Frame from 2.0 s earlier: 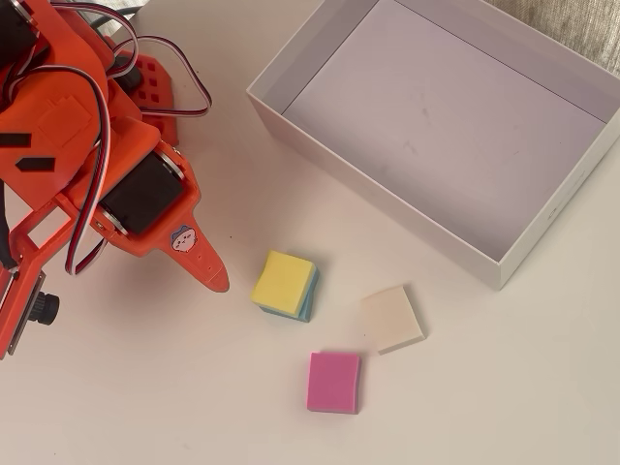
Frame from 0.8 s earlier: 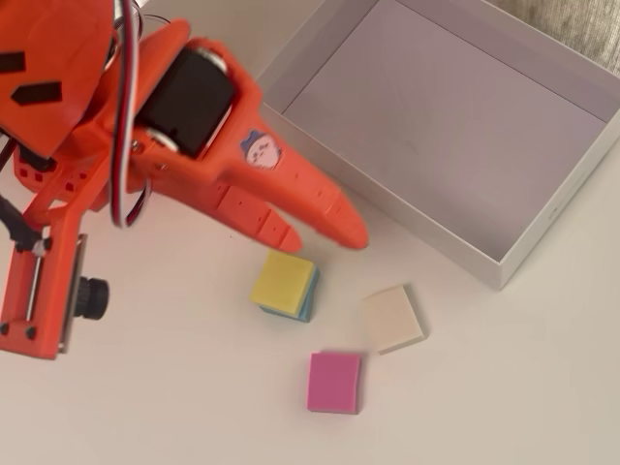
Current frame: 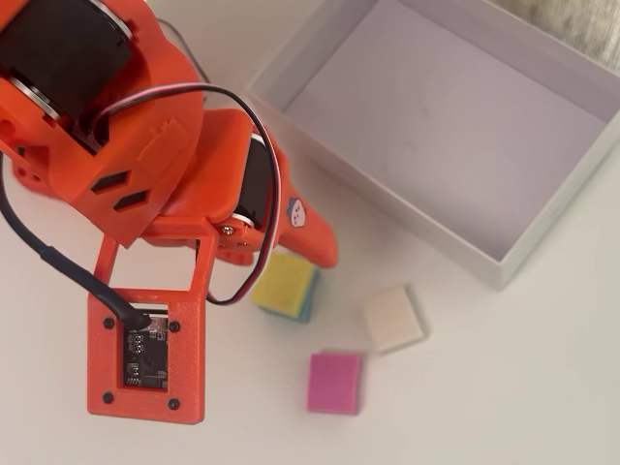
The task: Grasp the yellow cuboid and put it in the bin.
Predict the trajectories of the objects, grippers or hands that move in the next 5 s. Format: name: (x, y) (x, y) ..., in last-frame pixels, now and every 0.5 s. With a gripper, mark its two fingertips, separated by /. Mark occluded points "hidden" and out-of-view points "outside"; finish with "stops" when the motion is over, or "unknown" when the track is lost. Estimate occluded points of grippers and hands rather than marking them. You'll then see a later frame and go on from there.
yellow cuboid: (284, 283) (284, 283) (284, 283) (281, 283) (274, 285) (280, 289) (339, 221) (449, 41) hidden (441, 122) (440, 124)
gripper: (250, 257)/(317, 263) (232, 267)/(295, 277) (239, 278)/(301, 289) (242, 283)/(297, 293) (249, 286)/(289, 292) (255, 291)/(281, 295) (335, 279)/(363, 275) (438, 62)/(463, 37) (348, 103)/(371, 86) (420, 101)/(523, 13) (392, 214)/(438, 88)

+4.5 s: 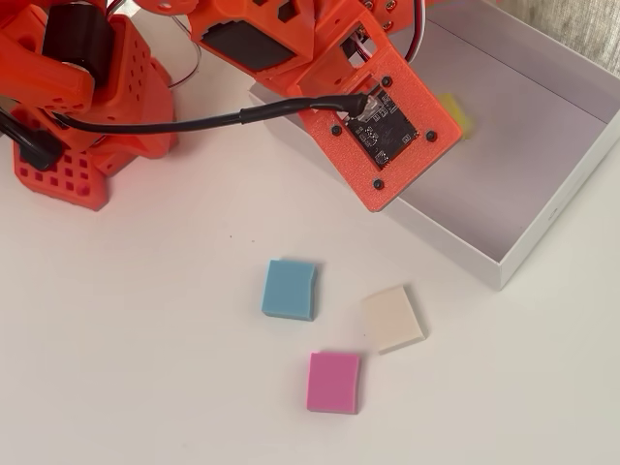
gripper: (420, 101)/(523, 13) (392, 214)/(438, 88) (258, 294)/(304, 304) (244, 278)/(286, 301) (240, 270)/(240, 270) stops

